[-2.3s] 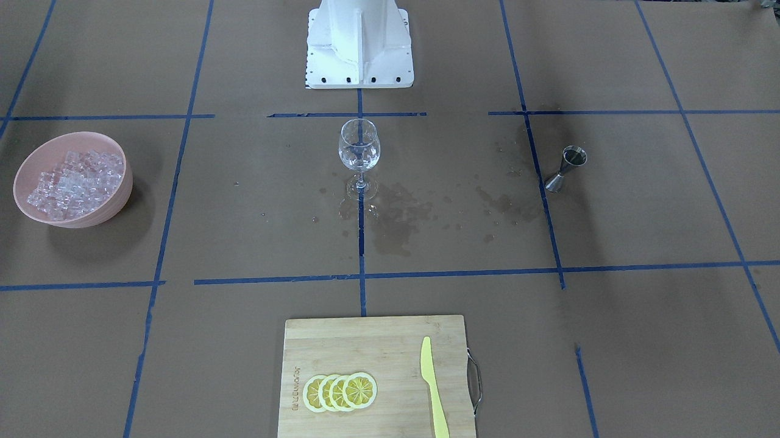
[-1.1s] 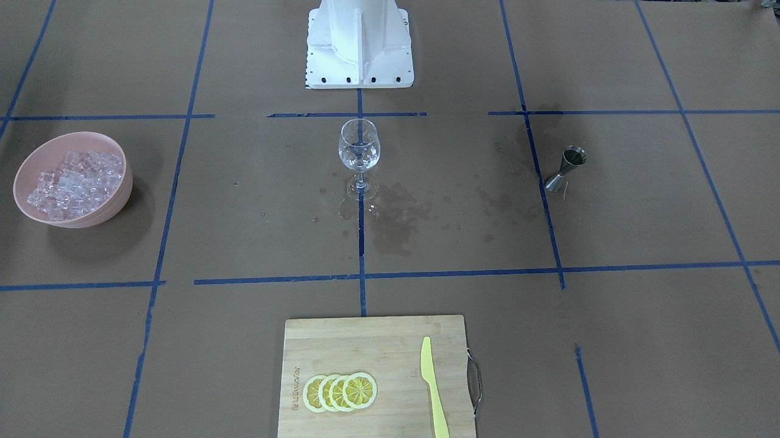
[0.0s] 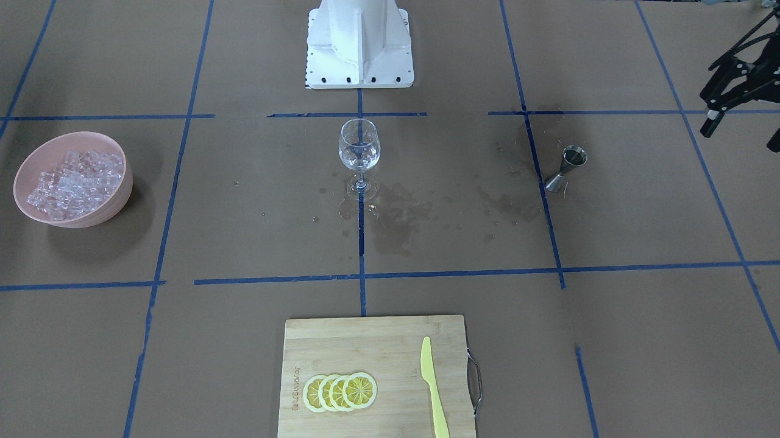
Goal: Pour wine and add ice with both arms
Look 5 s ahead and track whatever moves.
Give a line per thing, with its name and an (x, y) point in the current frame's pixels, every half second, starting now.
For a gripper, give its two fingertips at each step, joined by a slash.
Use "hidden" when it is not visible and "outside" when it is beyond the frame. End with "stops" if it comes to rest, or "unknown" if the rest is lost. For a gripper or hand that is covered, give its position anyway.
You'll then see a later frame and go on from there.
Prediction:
robot's left gripper: (767, 149)/(705, 136) (688, 126)/(638, 120) (647, 117)/(605, 115) (613, 113)/(574, 114) (591, 116)/(553, 121) (586, 134)/(548, 140) (579, 148)/(542, 153) (574, 151)/(537, 156) (562, 157)/(526, 162) (569, 161)/(533, 166) (578, 166)/(543, 172)

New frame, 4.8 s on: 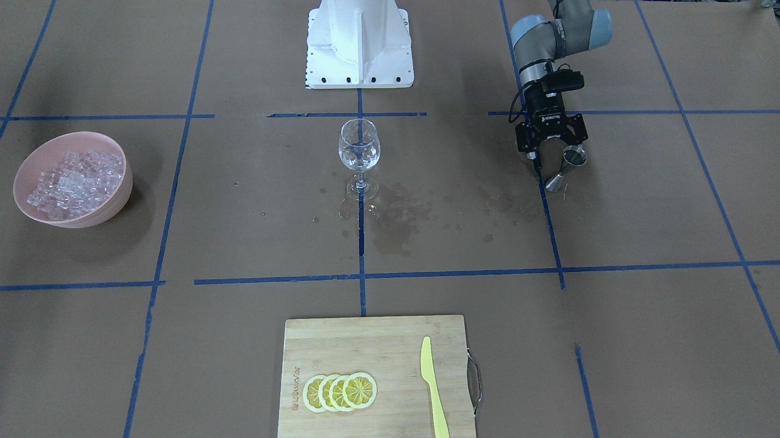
steel jigger: (565, 169) (565, 169) (565, 169) (564, 169) (561, 170) (558, 170) (555, 170) (554, 168) (555, 166) (555, 163) (541, 156)
robot's left gripper: (576, 164)/(540, 170) (579, 169)/(546, 175) (581, 172)/(551, 178) (582, 177)/(558, 182) (579, 180)/(559, 184) (563, 184)/(554, 186) (559, 184)/(550, 185) (558, 182)/(549, 184) (558, 182)/(549, 183) (562, 182)/(551, 183) (550, 181)/(539, 181)

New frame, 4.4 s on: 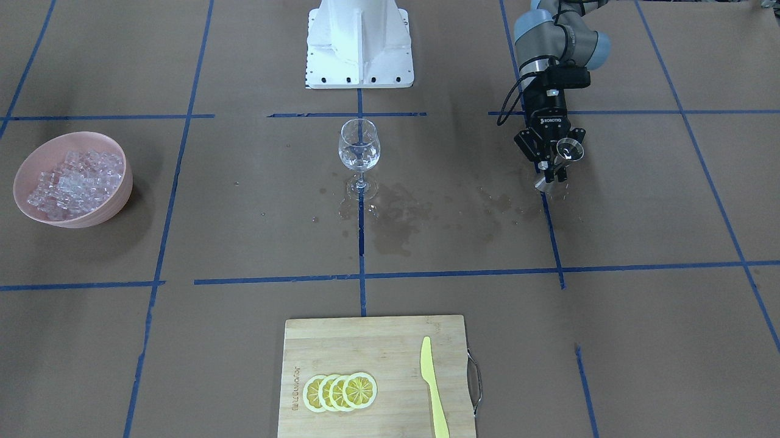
steel jigger: (558, 164) (543, 157) (529, 150) (505, 142) (472, 133) (444, 124) (418, 115) (400, 110) stops
robot's left gripper: (561, 182)/(551, 182) (553, 182)/(542, 183) (536, 173)/(524, 173) (519, 163)/(507, 163) (480, 155)/(468, 154) (443, 149)/(431, 148) (424, 139)/(412, 137) (403, 131)/(392, 130) (403, 129)/(393, 130) (408, 126)/(400, 129) (411, 130)/(404, 133)
robot's right gripper: outside outside outside (10, 162)/outside (14, 163)/outside (14, 163)/outside (15, 163)/outside stops

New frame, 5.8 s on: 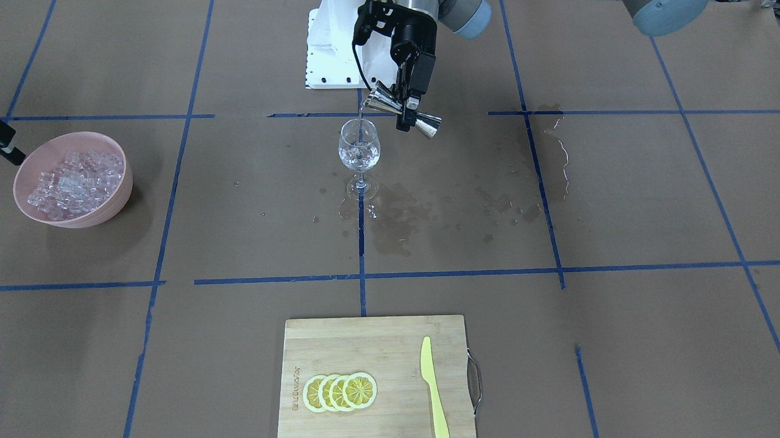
steel jigger: (402, 111) (402, 109) (401, 107) (401, 104) (400, 101) (400, 97) (410, 98) (427, 102) (444, 107) (465, 113) (502, 125)
robot's left gripper: (409, 125)/(404, 130) (408, 122)/(405, 127) (407, 120)/(406, 126) (404, 116)/(404, 122) (404, 112)/(401, 119) (406, 111)/(400, 117) (412, 114)/(404, 118) (436, 120)/(426, 122) (453, 123)/(442, 123) (464, 133)/(452, 133) (498, 147)/(485, 147)

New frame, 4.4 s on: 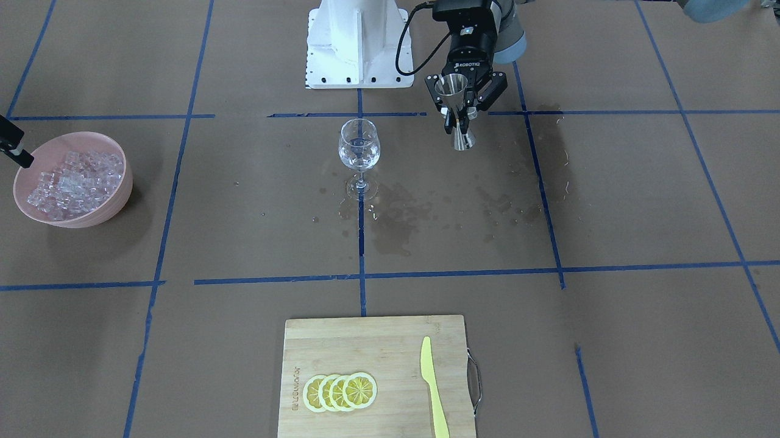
steel jigger: (458, 111) (495, 122) (532, 134) (562, 132) (592, 130) (618, 128) (627, 129) stops
robot's left gripper: (461, 131)/(449, 131) (489, 144)/(477, 144) (535, 156)/(523, 155) (579, 163)/(567, 161) (611, 152)/(599, 150) (618, 150)/(605, 149) (628, 151)/(616, 149) stops
robot's right gripper: (30, 165)/outside (34, 166)/outside (39, 166)/outside (46, 167)/outside (61, 172)/(12, 175) (79, 174)/(31, 177) (90, 178)/(44, 180) (89, 181)/(44, 182) (88, 185)/(50, 186) (82, 188)/(60, 188) (78, 185)/(67, 185)

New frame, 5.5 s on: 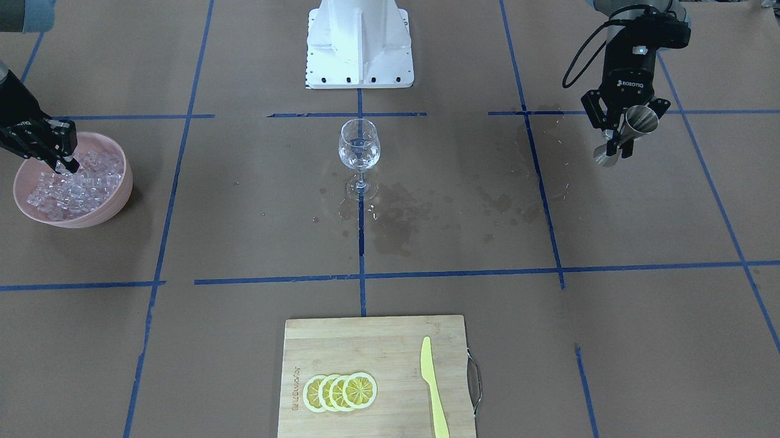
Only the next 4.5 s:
steel jigger: (625, 135) (625, 146) (619, 154) (602, 155) (585, 156) (577, 158) (572, 160) (568, 163) stops
clear ice cube: (65, 168) (67, 161) (73, 154) (85, 145) (97, 135) (106, 128) (114, 122) stops
robot's left gripper: (625, 157)/(613, 155) (626, 170)/(615, 169) (620, 169)/(609, 169) (600, 170)/(590, 169) (582, 172)/(573, 172) (581, 175)/(572, 175) (575, 176)/(566, 176) (570, 178)/(561, 177) (574, 177)/(556, 176) (583, 173)/(545, 172)
robot's right gripper: (76, 172)/(65, 173) (77, 165)/(66, 166) (82, 158)/(71, 159) (92, 145)/(81, 148) (105, 136)/(95, 139) (125, 124)/(115, 128) (132, 119)/(123, 123) stops

